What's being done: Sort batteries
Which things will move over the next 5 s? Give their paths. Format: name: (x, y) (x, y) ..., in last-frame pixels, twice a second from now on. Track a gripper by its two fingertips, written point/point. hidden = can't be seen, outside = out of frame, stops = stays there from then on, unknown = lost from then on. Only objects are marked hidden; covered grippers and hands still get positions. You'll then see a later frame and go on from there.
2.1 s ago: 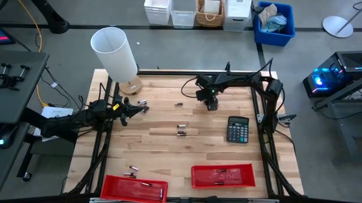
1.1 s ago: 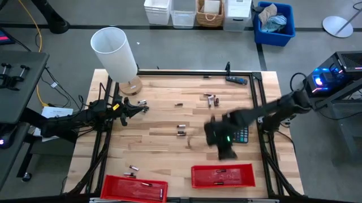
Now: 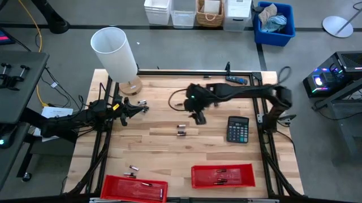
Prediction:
silver battery: (181, 126) (181, 126) (181, 126) (152, 117) (149, 143) (148, 166) (148, 176) (149, 185) stops
robot's left gripper: (143, 109)/(143, 109) (143, 109)/(143, 109) (143, 109)/(143, 109) (143, 109)/(143, 109) (143, 109)/(143, 109) (143, 109)/(143, 109) (143, 109)/(143, 109) (140, 101)/(140, 101) (152, 94)/(152, 94) (135, 108)/(139, 113) (140, 107)/(140, 112)
robot's right gripper: (188, 117)/(187, 110) (182, 125)/(180, 118) (180, 127)/(179, 122) (164, 113)/(164, 112) (151, 146)/(151, 145) (151, 179)/(150, 178) (156, 193)/(154, 186) (154, 132)/(154, 125) (185, 73)/(187, 68) (188, 78)/(189, 73) (185, 77)/(186, 72)

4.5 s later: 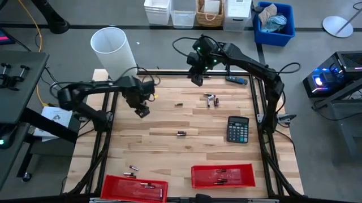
robot's left gripper: (135, 108)/(139, 113) (140, 107)/(140, 112) (139, 110)/(139, 113) (141, 112)/(141, 112) (141, 108)/(143, 112) (139, 113)/(142, 119) (140, 116)/(140, 117) (136, 135)/(136, 136) (119, 183)/(119, 184) (124, 183)/(121, 190) (140, 154)/(137, 161)
robot's right gripper: (188, 78)/(189, 73) (185, 77)/(186, 72) (184, 75)/(185, 70) (184, 75)/(185, 71) (186, 77)/(186, 72) (186, 77)/(187, 73) (186, 77)/(187, 72) (185, 76)/(186, 71) (184, 75)/(184, 70) (182, 76)/(184, 71) (181, 80)/(182, 76)

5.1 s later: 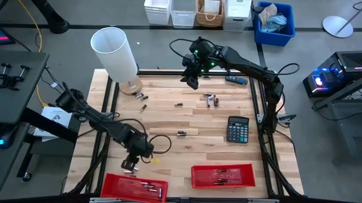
silver battery: (134, 168) (134, 168) (134, 168) (134, 168) hidden hidden hidden (160, 165) (165, 165) (169, 166) (170, 166)
robot's left gripper: (141, 154)/(138, 161) (135, 162)/(132, 169) (135, 163)/(131, 169) (136, 162)/(132, 168) (138, 159)/(134, 166) (142, 158)/(138, 164) (147, 154)/(142, 160) (167, 147)/(161, 152) (170, 160)/(164, 162) (172, 164)/(165, 165) (168, 164)/(164, 165)
robot's right gripper: (181, 80)/(182, 76) (181, 80)/(182, 75) (181, 80)/(182, 75) (181, 80)/(182, 75) (181, 80)/(182, 75) (181, 80)/(182, 75) (181, 80)/(182, 75) (187, 76)/(189, 71) (193, 77)/(195, 73) (193, 82)/(195, 77) (192, 83)/(195, 79)

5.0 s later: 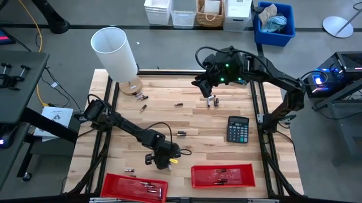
silver battery: (170, 166) (171, 152) (147, 162) hidden (145, 196) stops
robot's left gripper: (168, 164)/(164, 165) (169, 154)/(168, 155) (145, 161)/(144, 162) (136, 185)/(135, 189) (146, 135)/(146, 144) (154, 113)/(153, 118) (137, 140)/(135, 146) (140, 157)/(138, 165) (134, 163)/(132, 170) stops
robot's right gripper: (192, 83)/(195, 79) (192, 83)/(195, 79) (192, 83)/(195, 78) (193, 85)/(194, 79) (195, 73)/(196, 66) (205, 48)/(207, 44) (202, 56)/(204, 52) (199, 69)/(200, 64) (198, 71)/(198, 66) (199, 68)/(200, 63) (198, 67)/(199, 62)

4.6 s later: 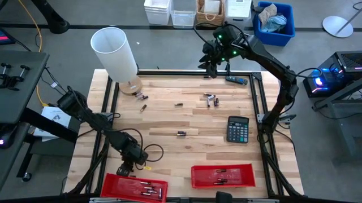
silver battery: (129, 170) hidden hidden hidden hidden hidden hidden hidden hidden hidden (148, 196)
robot's left gripper: (132, 165)/(130, 171) (133, 165)/(131, 171) (132, 158)/(130, 164) (132, 155)/(132, 161) (129, 151)/(129, 156) (123, 146)/(121, 152) (128, 150)/(126, 156) (128, 151)/(128, 152) (145, 165)/(144, 166) (145, 185)/(144, 191) (154, 117)/(155, 126)
robot's right gripper: (198, 67)/(199, 62) (198, 67)/(199, 62) (198, 67)/(199, 62) (198, 66)/(199, 61) (197, 66)/(198, 61) (197, 65)/(198, 60) (197, 64)/(198, 59) (196, 65)/(198, 61) (196, 65)/(198, 61) (197, 67)/(198, 62) (198, 86)/(197, 82)

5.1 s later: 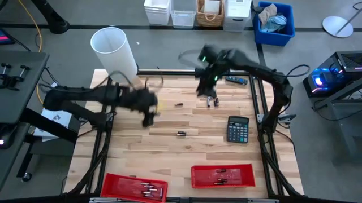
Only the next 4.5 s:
black and copper battery: (217, 101) (217, 101) (217, 101) hidden hidden hidden hidden (226, 174) stops
black and copper battery: (218, 183) (218, 183) (218, 183) (218, 183) (218, 183) (218, 183) (216, 182) (204, 178) (196, 180) (196, 180)
robot's left gripper: (158, 105)/(160, 113) (169, 82)/(172, 87) (168, 84)/(170, 88) (167, 82)/(170, 86) (166, 81)/(170, 85) (165, 78)/(168, 82) stops
robot's right gripper: (197, 96)/(196, 92) (208, 104)/(211, 102) (219, 97)/(222, 96) (218, 103)/(221, 102) (223, 104)/(224, 104) (215, 147)/(216, 146) (218, 176)/(220, 172) (215, 126)/(219, 119) (215, 100)/(221, 99) (214, 106)/(219, 103)

